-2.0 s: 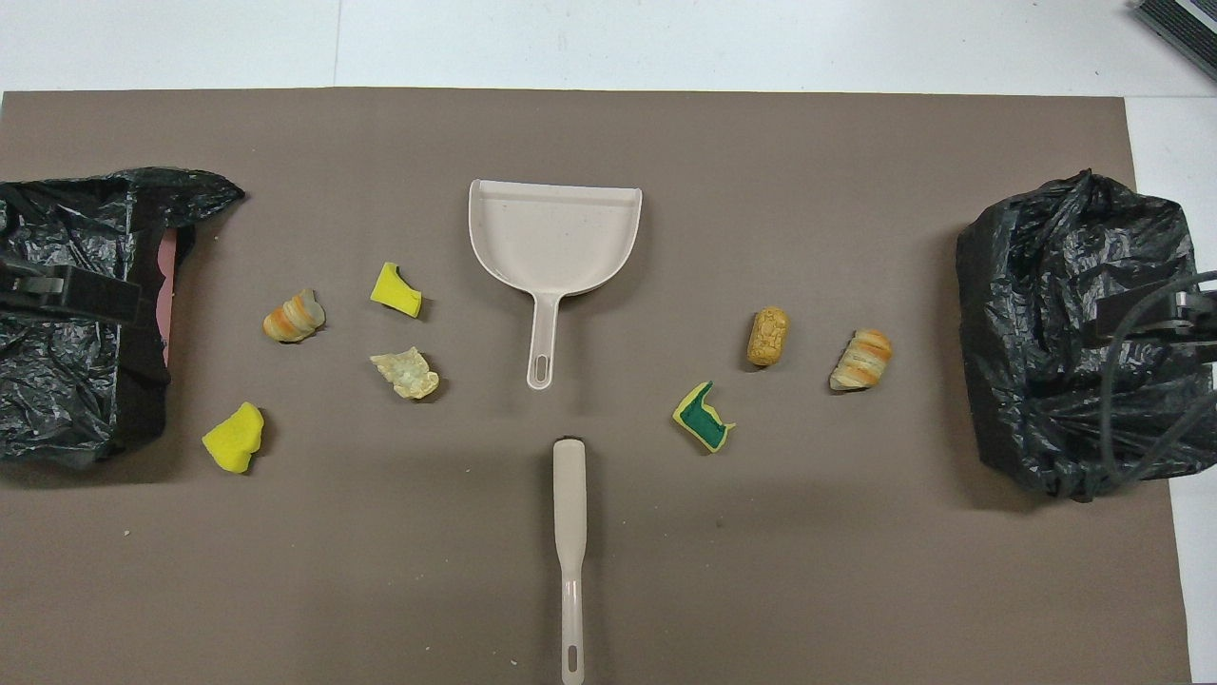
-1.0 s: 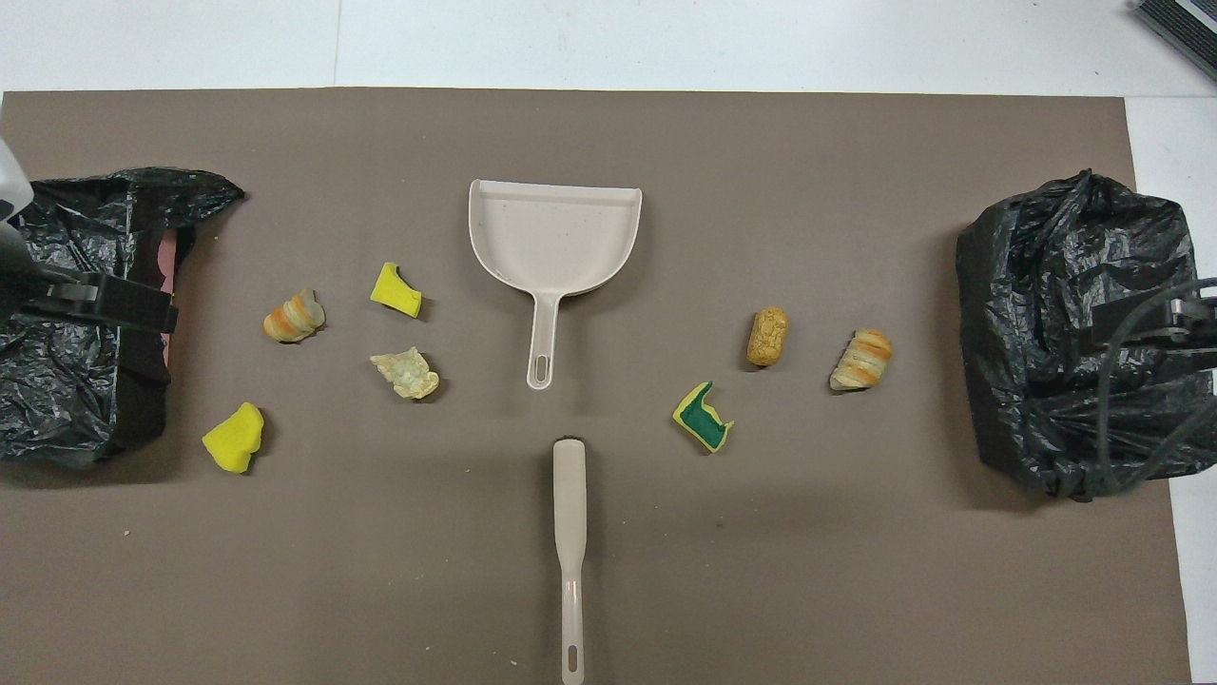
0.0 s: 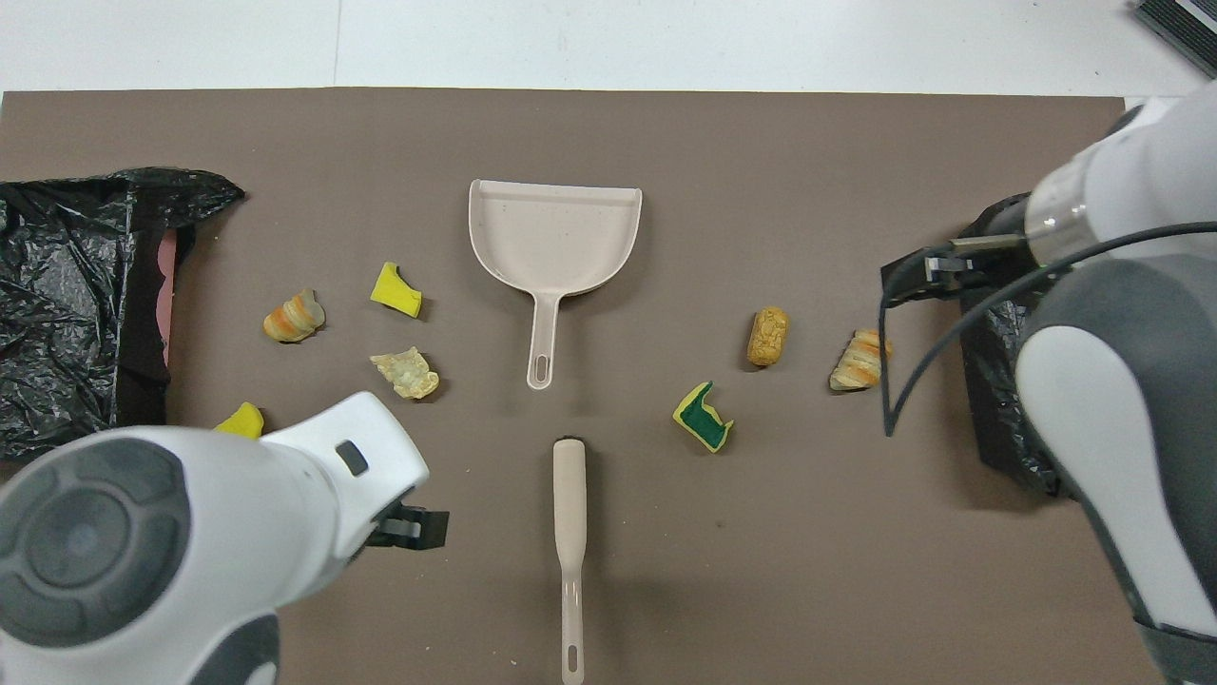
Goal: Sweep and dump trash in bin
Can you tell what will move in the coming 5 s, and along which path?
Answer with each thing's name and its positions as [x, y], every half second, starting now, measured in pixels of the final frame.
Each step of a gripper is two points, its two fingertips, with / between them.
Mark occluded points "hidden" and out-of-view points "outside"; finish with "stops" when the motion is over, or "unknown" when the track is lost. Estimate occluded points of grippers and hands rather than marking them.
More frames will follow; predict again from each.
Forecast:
beige dustpan: [553, 251] [553, 251] [553, 251] [553, 251] [553, 251] [553, 251] [560, 245] [593, 212] [579, 246] [587, 300] [599, 336]
beige hand brush: [569, 550] [569, 550] [569, 550] [569, 550] [569, 550] [569, 550] [508, 547] [375, 491] [262, 471] [212, 484] [200, 483]
robot's left gripper: [415, 516]/[315, 504] [523, 605]/[433, 589] [599, 623]/[520, 605] [615, 623]/[542, 605] [607, 625]/[535, 608] [576, 624]/[555, 619] [548, 620]/[526, 616] [379, 566]/[353, 565] [275, 539]/[248, 543] [232, 545]/[206, 553] [216, 547]/[191, 554]
robot's right gripper: [977, 291]/[884, 295] [781, 283]/[700, 281] [666, 282]/[592, 266] [600, 295]/[529, 279] [590, 318]/[522, 309] [569, 328]/[532, 324] [563, 335]/[540, 335] [618, 295]/[593, 297] [644, 319]/[622, 331] [679, 326]/[668, 347] [700, 331]/[697, 355]

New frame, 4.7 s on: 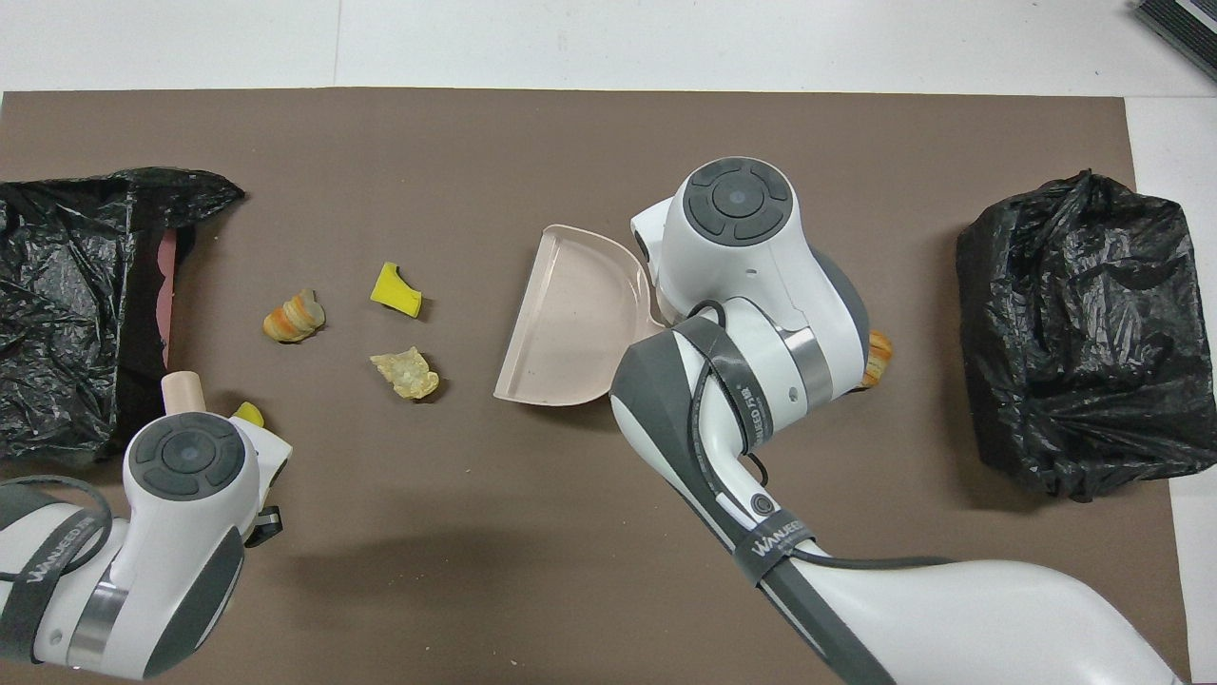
beige dustpan: [593, 322] [605, 350] [601, 358] [598, 357] [595, 356] stops
beige hand brush: [202, 483] [198, 483] [228, 449] [314, 420] [389, 399] [443, 408] [535, 423] [517, 415] [456, 379] [356, 325] [287, 304]
orange-striped croissant piece: [293, 316] [293, 316] [293, 316] [322, 297] [344, 284] [344, 284] [344, 284] [344, 284] [344, 284] hidden [344, 284]
small yellow sponge piece: [396, 291] [396, 291] [396, 291] [403, 289] [418, 285] [446, 281] stops
pale bread scrap: [405, 373] [405, 373] [405, 373] [424, 365] [447, 360] [501, 363] [588, 372] [589, 379] [582, 382] stops
large yellow sponge piece: [234, 438] [234, 438] hidden hidden [415, 381] [470, 392] [562, 405] [570, 411] [558, 412] stops
robot's left gripper: [219, 547]/[193, 554] [215, 545]/[189, 553] [252, 505]/[229, 512] [368, 474]/[347, 478] [397, 451]/[375, 453] [438, 466]/[416, 465] [548, 491]/[527, 489] [527, 477]/[505, 477] [491, 454]/[469, 457] [360, 392]/[337, 391] [277, 369]/[256, 367]

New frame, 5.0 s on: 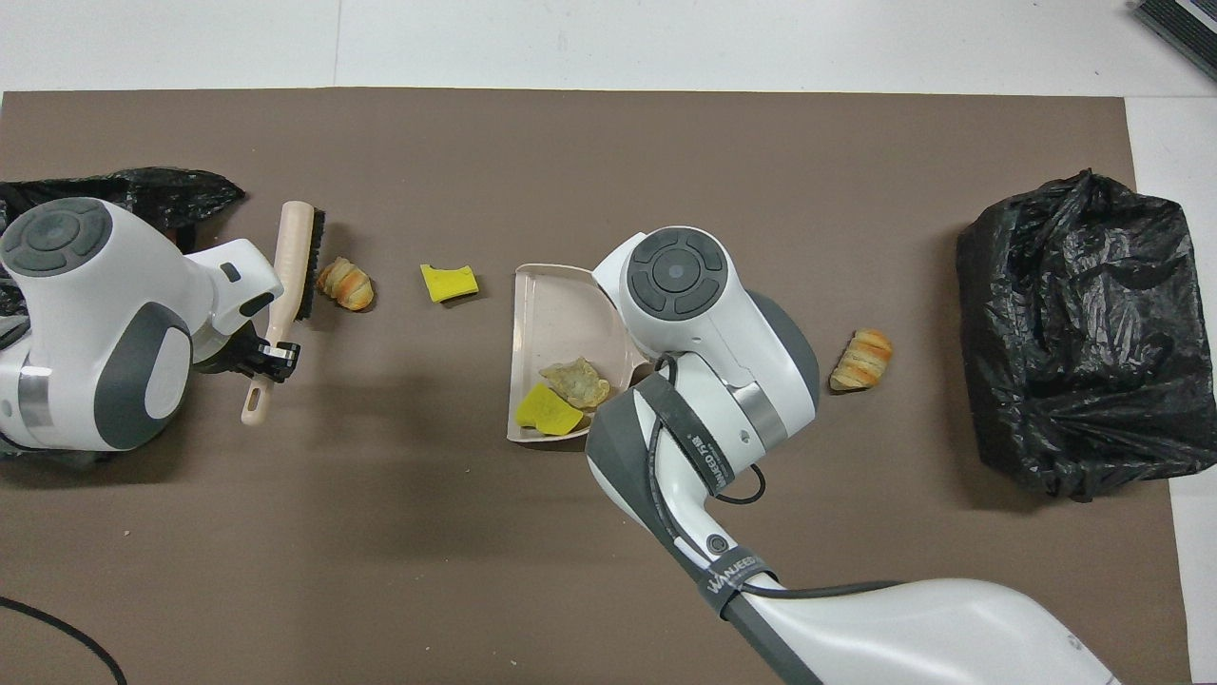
beige dustpan: [588, 354] [588, 354] [588, 354] [588, 354] [599, 347] [655, 322] [720, 296] [884, 296] [1057, 306] [1185, 319] [1207, 318]
beige hand brush: [283, 303] [289, 306] [385, 349] [492, 406] [487, 387] [469, 398] [458, 421] [519, 526] [556, 591] stops
orange-striped croissant piece: [344, 284] [344, 284] [434, 337] [536, 406] [544, 385] [599, 360] [662, 336] [821, 336] [995, 348] [1093, 372] [1062, 394]
small yellow sponge piece: [449, 284] [449, 284] [493, 303] [570, 340] [571, 328] [627, 301] [692, 275] [849, 274] [1021, 283] [1155, 298] [1154, 293]
pale bread scrap: [576, 382] [576, 382] [576, 382] [595, 377] [605, 364] [663, 341] [731, 317] [894, 315] [1069, 323] [1190, 340] [1158, 338]
large yellow sponge piece: [550, 409] [550, 409] [550, 409] [577, 413] [587, 400] [644, 377] [709, 353] [875, 355] [1053, 368] [1178, 387] [1162, 393]
robot's left gripper: [275, 369]/[254, 367] [280, 371]/[259, 368] [372, 399]/[353, 392] [461, 463]/[444, 453] [492, 452]/[471, 450] [487, 451]/[464, 453] [470, 490]/[447, 491] [531, 606]/[509, 606] [562, 661]/[541, 661] [564, 664]/[542, 665] [587, 632]/[533, 633]
robot's right gripper: [676, 340]/[674, 364] [676, 341]/[675, 364] [676, 341]/[675, 364] [677, 342]/[675, 365] [686, 339]/[685, 362] [708, 325]/[706, 348] [833, 285]/[832, 309] [995, 271]/[997, 297] outside outside outside

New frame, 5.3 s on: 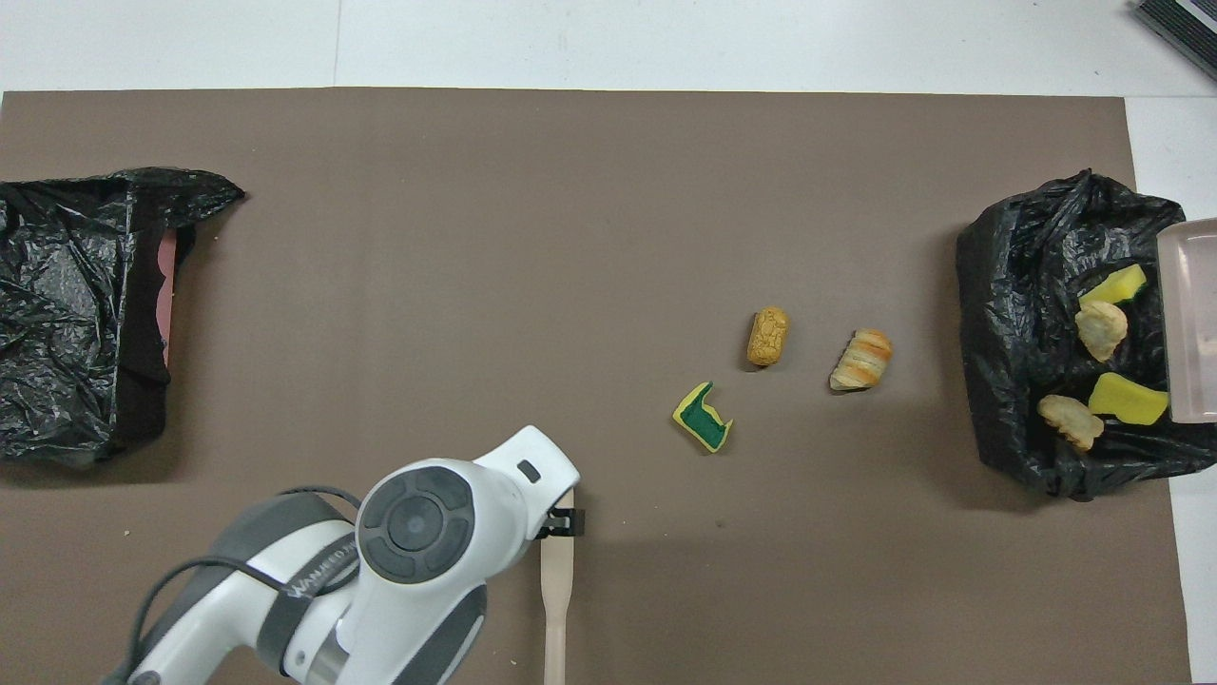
beige dustpan: [1209, 320] [1198, 311] [1120, 298] [999, 254] [844, 233] [705, 238] [626, 244] [614, 245] stops
small yellow sponge piece: [1114, 287] [1137, 310] hidden [1139, 310] hidden [1139, 310] stops
robot's left gripper: [560, 522]/[483, 521] [406, 383]/[320, 370] [215, 315]/[104, 295] [155, 296]/[38, 272] [138, 302]/[21, 279] [135, 304]/[18, 283] [134, 305]/[17, 284] [133, 307]/[16, 285] [131, 306]/[13, 285] [234, 278]/[124, 254] [463, 270]/[376, 258]
robot's right gripper: outside outside outside [1104, 342]/[1078, 356] [887, 324]/[860, 328] [728, 326]/[702, 325] [630, 326]/[606, 323] [619, 331]/[568, 325] [622, 405]/[544, 395] [606, 540]/[526, 533] [612, 631]/[535, 627]

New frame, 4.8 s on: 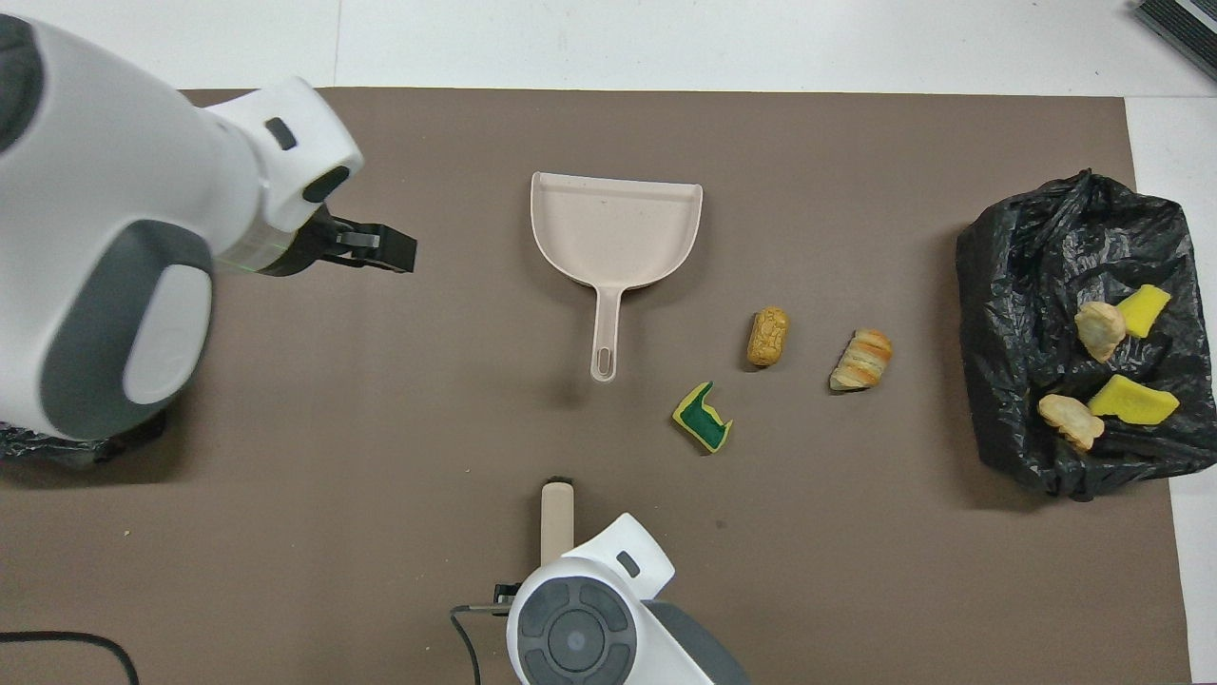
beige dustpan: [614, 245] [614, 245] [614, 245] [613, 245] [607, 240] [559, 247] [548, 282] [554, 327] [557, 367] [557, 373] [554, 386]
beige hand brush: [555, 592] [555, 592] [568, 595] [591, 586] [695, 553] [824, 472] [926, 430] [908, 436] [866, 434] [784, 425] [683, 424]
green and yellow sponge piece: [704, 419] [704, 419] [704, 419] [704, 419] [704, 419] [704, 419] [704, 419] [704, 419] [704, 419] [704, 419] [652, 422]
small brown bread roll: [766, 337] [766, 337] [766, 337] [766, 337] [766, 337] [766, 337] [766, 337] [766, 337] [766, 337] [719, 326] [622, 315]
orange-striped bread piece: [861, 360] [861, 360] [861, 360] [861, 360] [861, 360] [861, 360] [861, 360] [854, 365] [822, 365] [749, 355] [647, 352]
robot's left gripper: [397, 257]/[303, 244] [546, 290]/[466, 280] [617, 312]/[544, 308] [631, 328]/[565, 326] [607, 318]/[583, 316] [526, 324]/[505, 312] [475, 334]/[460, 315] [465, 355]/[458, 332] [453, 394]/[450, 370] [450, 424]/[444, 381] [443, 419]/[440, 395]
robot's right gripper: [611, 598]/[531, 593] [599, 654]/[532, 651] [579, 647]/[559, 646] [589, 641]/[568, 638] [690, 607]/[668, 599] [821, 528]/[798, 522] [938, 481]/[916, 479] [935, 482]/[914, 482] [882, 480]/[862, 482] [790, 472]/[770, 472] [691, 473]/[671, 474]

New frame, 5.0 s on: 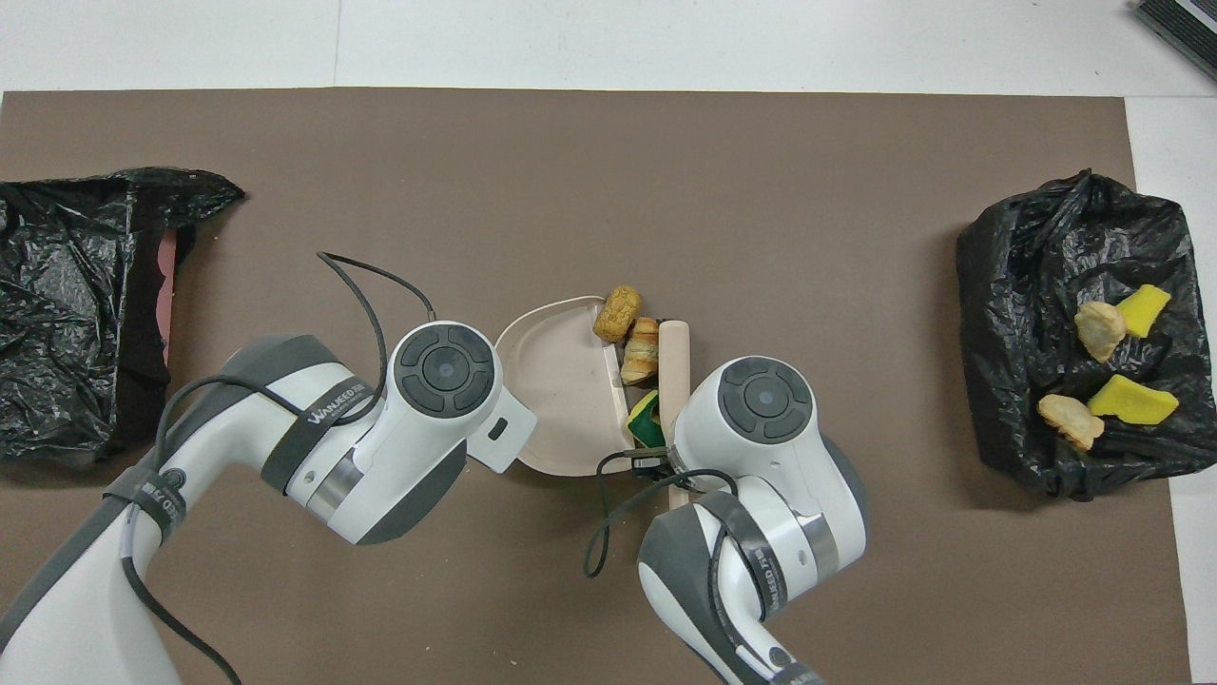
beige dustpan: [553, 386] [553, 386] [553, 388] [553, 388] [551, 390] [550, 400] [508, 380] [367, 348] [159, 324] [16, 296] [0, 327]
beige hand brush: [677, 424] [624, 445] [671, 403] [688, 365] [647, 374] [658, 388] [694, 395] [615, 473] [552, 538] stops
green and yellow sponge piece: [648, 422] [592, 449] [603, 440] [608, 436] [604, 438] [598, 450] [554, 433] [420, 393] [227, 363] [47, 329] [0, 333]
small brown bread roll: [616, 314] [601, 314] [602, 317] [603, 318] [570, 339] [546, 359] [506, 336] [374, 300] [167, 277] hidden hidden
orange-striped bread piece: [641, 352] [565, 382] [553, 389] [548, 392] [546, 398] [540, 408] [496, 387] [361, 355] [165, 338] [8, 264] hidden
robot's left gripper: [443, 419]/[440, 395] [443, 419]/[439, 395] [443, 419]/[440, 395] [443, 419]/[440, 395] [443, 419]/[440, 395] [439, 417]/[439, 392] [391, 387]/[392, 362] [236, 352]/[238, 325] [7, 353]/[6, 323] outside outside
robot's right gripper: [687, 475]/[668, 475] [644, 499]/[625, 503] [687, 467]/[667, 472] [728, 396]/[710, 402] [666, 421]/[650, 431] [684, 431]/[667, 441] [726, 439]/[707, 445] [637, 519]/[616, 520] [566, 591]/[545, 592] [578, 588]/[539, 589] [603, 545]/[524, 547]

